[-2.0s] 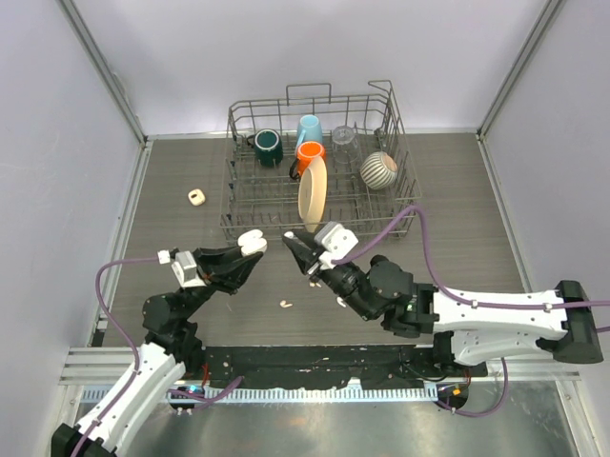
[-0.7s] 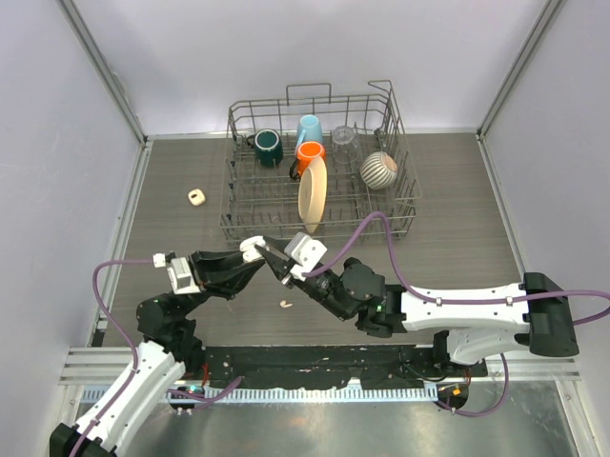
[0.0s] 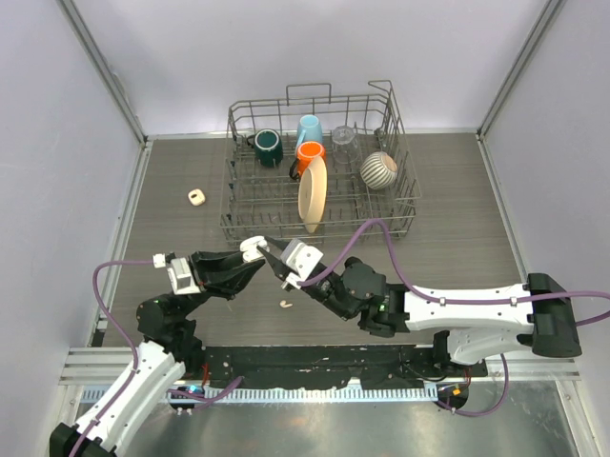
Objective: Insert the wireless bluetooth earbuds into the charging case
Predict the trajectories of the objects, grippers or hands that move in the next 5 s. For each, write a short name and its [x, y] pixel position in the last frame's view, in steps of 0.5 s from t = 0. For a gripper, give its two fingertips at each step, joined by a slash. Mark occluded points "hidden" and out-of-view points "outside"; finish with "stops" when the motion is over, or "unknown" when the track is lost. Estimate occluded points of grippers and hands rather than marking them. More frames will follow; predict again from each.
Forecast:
white charging case: [254, 248] [254, 248] [252, 245] [252, 244] [251, 243] [250, 243] [248, 243] [246, 243] [245, 242] stops
robot's left gripper: [258, 249]/[262, 258] [259, 248]/[263, 257] [258, 246]/[262, 255] [257, 245]/[262, 253] [257, 244]/[262, 253] [255, 242]/[260, 251] [252, 242]/[257, 250] [249, 242]/[254, 250] [248, 241]/[253, 249] stops
robot's right gripper: [259, 245]/[264, 238] [261, 248]/[266, 241] [257, 245]/[262, 237] [256, 243]/[261, 236] [256, 242]/[261, 235] [255, 240]/[261, 234] [254, 240]/[260, 234] [251, 242]/[257, 235] [243, 248]/[259, 232] [255, 226]/[278, 207] [263, 217]/[279, 205]

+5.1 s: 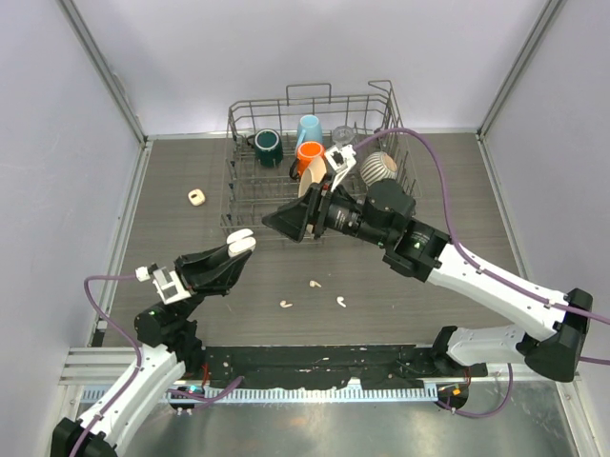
robot's left gripper: [243, 240]/[248, 249] [247, 237]/[252, 246] [248, 237]/[253, 246] [247, 236]/[252, 245] [252, 240]/[257, 249] [257, 241]/[261, 250] [256, 242]/[261, 251] [254, 244]/[259, 253] [256, 245]/[261, 254] [255, 246]/[260, 255] [247, 250]/[253, 259]
robot's right gripper: [264, 220]/[277, 210] [254, 241]/[261, 240] [245, 242]/[250, 246] [246, 243]/[248, 245] [250, 246]/[255, 245] [253, 246]/[258, 244] [254, 246]/[262, 241] [261, 237]/[272, 228] [260, 237]/[272, 229] [259, 234]/[271, 226] [303, 231]/[320, 224]

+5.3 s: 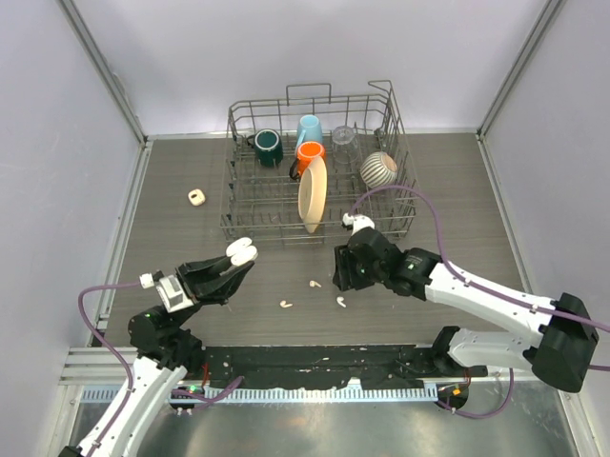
robot's right gripper: [335, 281]/[350, 276] [336, 293]/[349, 289] [335, 297]/[347, 292] stops

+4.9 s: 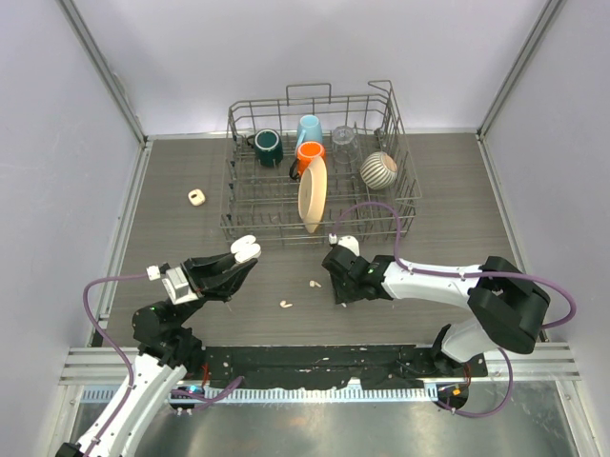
white earbud: [340, 302] [340, 302] [341, 302] [341, 302] [341, 302] [325, 276] [284, 235] [258, 229] hidden hidden hidden
robot's right gripper: [338, 297]/[347, 294] [338, 297]/[348, 295] [339, 297]/[348, 295] [339, 298]/[348, 296] [340, 298]/[346, 296] [333, 278]/[338, 277] [280, 221]/[284, 218] [254, 227]/[258, 223] [241, 241]/[246, 236] stops

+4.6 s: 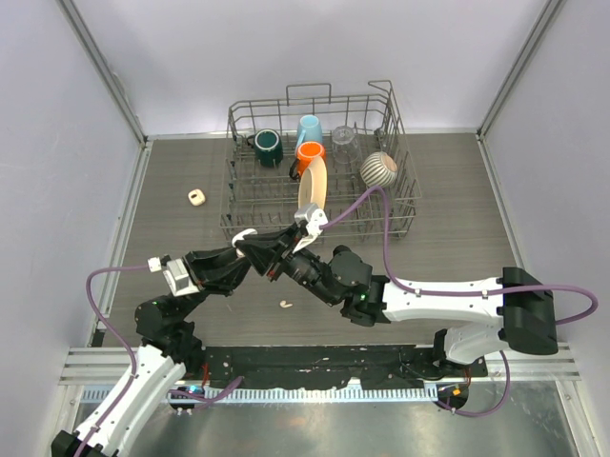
white charging case: [246, 242] [246, 242] [246, 242] [247, 243] [245, 240] [244, 240] [245, 244] [249, 249] [252, 255] [268, 236] [334, 283]
robot's left gripper: [252, 243]/[257, 251] [251, 243]/[257, 251] [251, 243]/[257, 251] [251, 243]/[256, 251] [249, 241]/[254, 249] [247, 241]/[253, 249] [247, 242]/[252, 250] [253, 249]/[257, 258] [254, 249]/[259, 258] [271, 235]/[274, 242] [334, 285]/[339, 289]
robot's right gripper: [238, 241]/[243, 237] [239, 240]/[244, 235] [241, 241]/[246, 236] [241, 241]/[246, 237] [239, 246]/[247, 237] [232, 249]/[256, 226] [238, 228]/[265, 207] [243, 218]/[272, 204] [252, 242]/[277, 224] [319, 204]/[353, 200] [368, 189]/[403, 195]

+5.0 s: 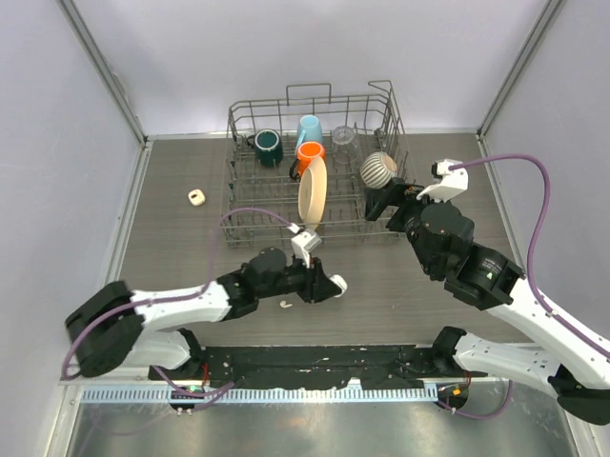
white charging case: [336, 285] [356, 293] [365, 298] stops
robot's left gripper: [336, 285]/[341, 289] [362, 297]/[368, 300] [363, 298]/[374, 301] [352, 291]/[373, 298] [328, 273]/[347, 288] [263, 248]/[294, 266] [195, 210]/[238, 213] [151, 177]/[189, 165] [154, 188]/[184, 171] [171, 194]/[195, 178] [179, 191]/[201, 178]
robot's right gripper: [368, 190]/[404, 195] [384, 196]/[419, 203] [391, 201]/[426, 208] [398, 206]/[428, 217] [395, 216]/[425, 229] [374, 211]/[407, 223] [367, 213]/[402, 220] [386, 210]/[420, 219] [386, 208]/[422, 216] [388, 207]/[426, 213] [382, 210]/[420, 216]

